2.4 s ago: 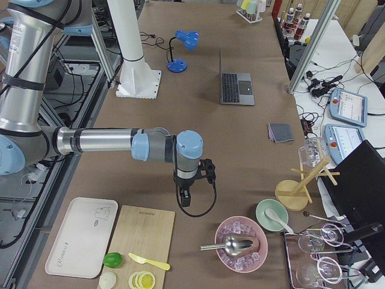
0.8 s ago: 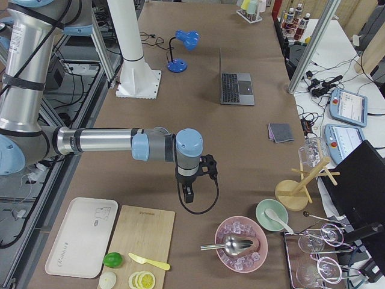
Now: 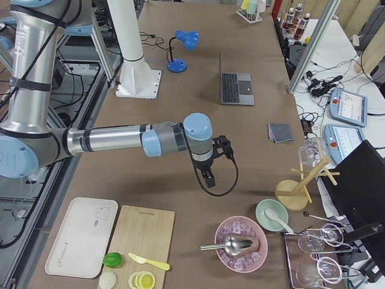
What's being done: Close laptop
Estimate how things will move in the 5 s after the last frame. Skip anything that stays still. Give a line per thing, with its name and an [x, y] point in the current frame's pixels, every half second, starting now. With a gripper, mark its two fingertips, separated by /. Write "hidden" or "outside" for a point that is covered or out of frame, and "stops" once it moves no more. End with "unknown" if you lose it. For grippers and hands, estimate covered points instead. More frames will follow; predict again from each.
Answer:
robot's left gripper: outside outside outside/[237, 4] [239, 16]/[234, 19] [227, 30]/[224, 31] [213, 40]/[213, 40] [211, 42]/[211, 42] [213, 48]/[213, 48] [217, 52]/[217, 52] stops
robot's right gripper: [202, 165]/[210, 184] [216, 152]/[226, 170] [224, 135]/[231, 152] [224, 112]/[228, 126] [218, 96]/[219, 105] [211, 84]/[211, 84] [207, 82]/[207, 82] [205, 81]/[205, 81] [207, 78]/[207, 78] [211, 75]/[211, 75] [216, 74]/[216, 74]

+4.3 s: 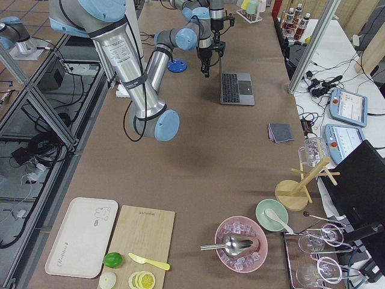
robot's left gripper: [218, 53]/[218, 53] [218, 54]/[218, 54] [218, 54]/[218, 54] [220, 55]/[220, 55] [225, 58]/[225, 58] [234, 60]/[234, 60] [240, 62]/[240, 62] [244, 64]/[244, 64] [248, 66]/[248, 66] [248, 70]/[248, 70] [246, 73]/[246, 73]
robot's right gripper: [209, 76]/[209, 76] [214, 74]/[214, 74] [218, 74]/[218, 74] [226, 76]/[226, 76] [234, 78]/[234, 78] [237, 81]/[237, 81] [241, 84]/[241, 84] [244, 89]/[244, 89] [248, 91]/[248, 91] [249, 95]/[249, 95] [246, 97]/[246, 97]

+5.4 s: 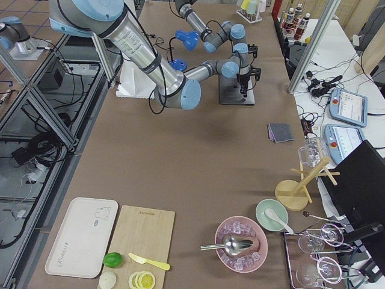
robot's left gripper: [246, 74]/[246, 74] [247, 69]/[247, 69] [241, 52]/[240, 57] [236, 24]/[233, 30] [234, 3]/[229, 8] outside/[217, 0] outside stops
robot's right gripper: [246, 97]/[246, 97] [250, 92]/[250, 92] [247, 91]/[246, 95] [234, 95]/[234, 108] [220, 125]/[223, 141] [188, 170]/[190, 189] [174, 187]/[177, 209] [174, 186]/[176, 208] stops

